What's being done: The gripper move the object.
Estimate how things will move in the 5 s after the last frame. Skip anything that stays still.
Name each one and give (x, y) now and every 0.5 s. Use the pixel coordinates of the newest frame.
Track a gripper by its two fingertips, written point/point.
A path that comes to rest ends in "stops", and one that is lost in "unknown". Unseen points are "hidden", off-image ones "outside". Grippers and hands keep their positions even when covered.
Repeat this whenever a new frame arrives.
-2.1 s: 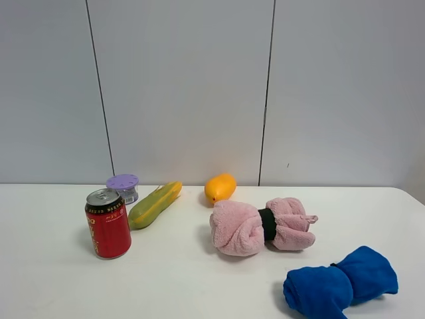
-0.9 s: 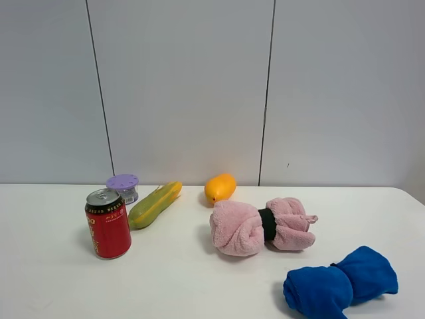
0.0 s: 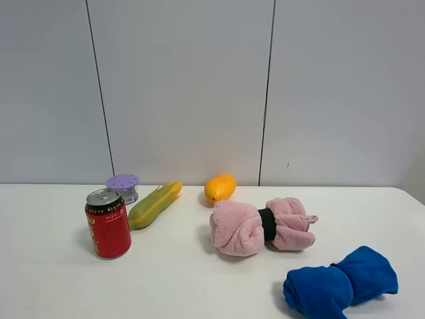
black robot gripper: outside outside (164, 78)/(162, 76) (232, 134)/(230, 131) (232, 185)/(230, 182) (243, 211)/(241, 208) (255, 222)/(252, 214) (264, 229)/(258, 213) (271, 240)/(260, 216) (272, 255)/(260, 226) (271, 255)/(265, 238)

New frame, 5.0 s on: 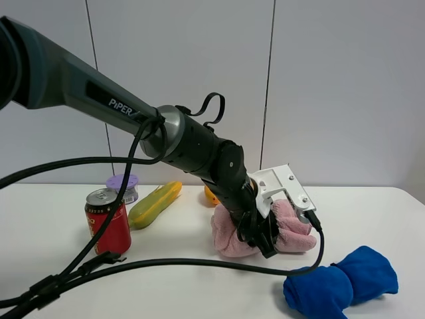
rolled pink towel with black band: (262, 229) (264, 211) (255, 133) (202, 135) (105, 106) (36, 101) (35, 139) (40, 172) (56, 186) (62, 190) (65, 200)
black robot gripper: (271, 255)/(265, 239) (274, 236)/(268, 223) (274, 148)/(265, 141) (228, 161)/(217, 153) (140, 122)/(128, 118) (61, 108)/(48, 106) (58, 142)/(44, 141) (62, 173)/(49, 173) (75, 187)/(61, 188) (82, 189)/(68, 190) (86, 197)/(71, 198)

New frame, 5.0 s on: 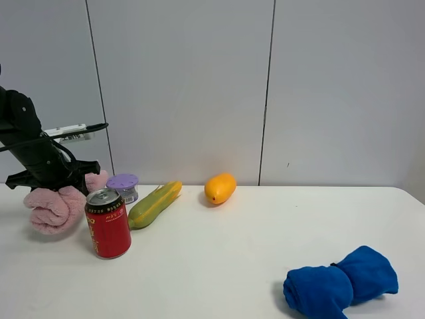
rolled pink towel with black band: (66, 201) (67, 205) (68, 208) stops
black robot gripper: (86, 197)/(72, 199) (88, 200)/(73, 202) (97, 194)/(61, 200) (103, 169)/(55, 179) (104, 149)/(55, 159) outside outside outside outside outside outside

